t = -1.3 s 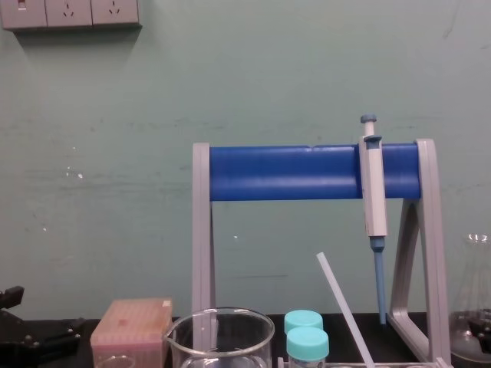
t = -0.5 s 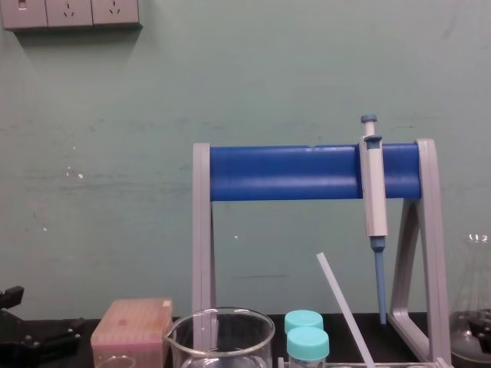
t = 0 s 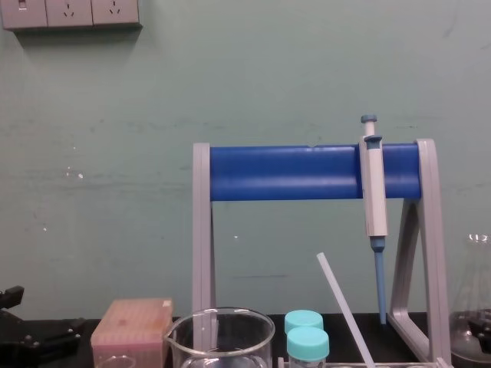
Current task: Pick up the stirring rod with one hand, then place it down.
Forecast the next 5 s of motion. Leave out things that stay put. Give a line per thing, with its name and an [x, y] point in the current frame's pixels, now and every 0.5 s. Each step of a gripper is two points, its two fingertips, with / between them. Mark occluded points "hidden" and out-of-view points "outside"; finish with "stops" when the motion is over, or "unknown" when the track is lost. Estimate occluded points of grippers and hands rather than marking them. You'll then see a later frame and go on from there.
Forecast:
white stirring rod: [371, 365] [371, 365] [371, 365] [371, 365] [371, 365] [371, 365] [371, 365] [372, 364] [372, 354] [370, 301] [401, 198]
right black gripper: [482, 342]/[471, 325] [444, 324]/[451, 306] [407, 305]/[430, 286] [361, 291]/[399, 272] [309, 297]/[348, 277] [296, 300]/[336, 280] [300, 299]/[335, 281] [309, 295]/[331, 284] [321, 280]/[327, 275] [334, 218]/[341, 215] [377, 120]/[385, 116]

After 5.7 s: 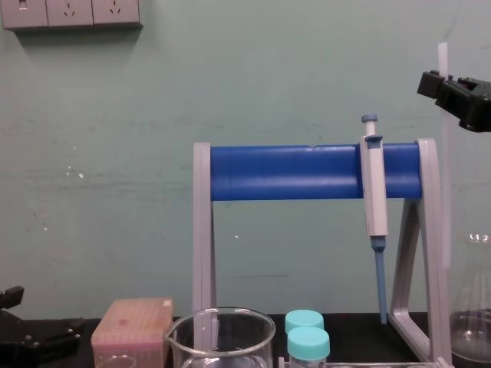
white stirring rod: [445, 156] [445, 163] [444, 169] [442, 174] [440, 178] [438, 182] [437, 185] [425, 207] [403, 247] [391, 277] [381, 311]
right black gripper: [422, 84]/[430, 81] [421, 93]/[429, 89] [419, 99]/[428, 95] [416, 105]/[425, 101] [414, 109]/[422, 105] [412, 112]/[420, 108] [410, 115]/[419, 111] [398, 132]/[406, 128] [372, 166]/[381, 162] [358, 196]/[366, 192] [344, 229]/[352, 225]

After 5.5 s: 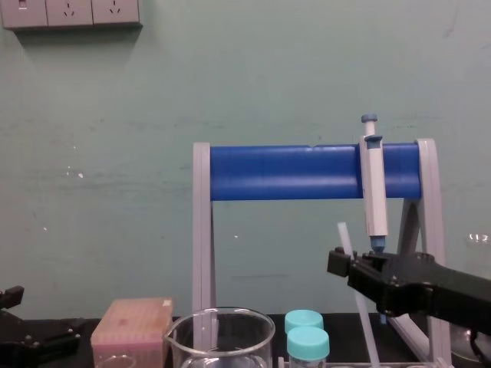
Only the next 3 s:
white stirring rod: [371, 345] [370, 351] [369, 357] [369, 362] [368, 365] stops
right black gripper: [331, 262]/[338, 258] [327, 266]/[339, 259] [324, 270]/[340, 261] [327, 275]/[350, 262] [338, 280]/[372, 262] [376, 286]/[412, 264] [451, 290]/[478, 272]

